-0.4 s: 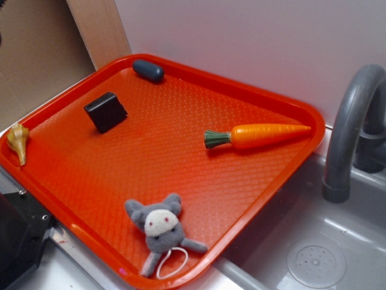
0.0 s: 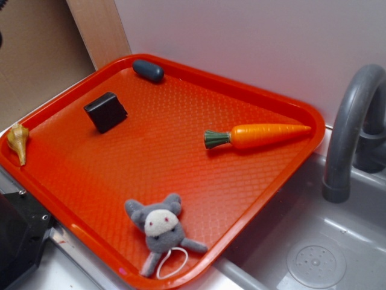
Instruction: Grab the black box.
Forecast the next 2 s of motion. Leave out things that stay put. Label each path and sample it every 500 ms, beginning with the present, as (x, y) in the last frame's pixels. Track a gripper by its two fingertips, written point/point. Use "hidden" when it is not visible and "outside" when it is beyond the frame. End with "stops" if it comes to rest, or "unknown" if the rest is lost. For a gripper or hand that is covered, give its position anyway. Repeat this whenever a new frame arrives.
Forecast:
black robot gripper: outside outside (101, 114)/(84, 100) (109, 117)/(92, 103) (122, 121)/(104, 107)

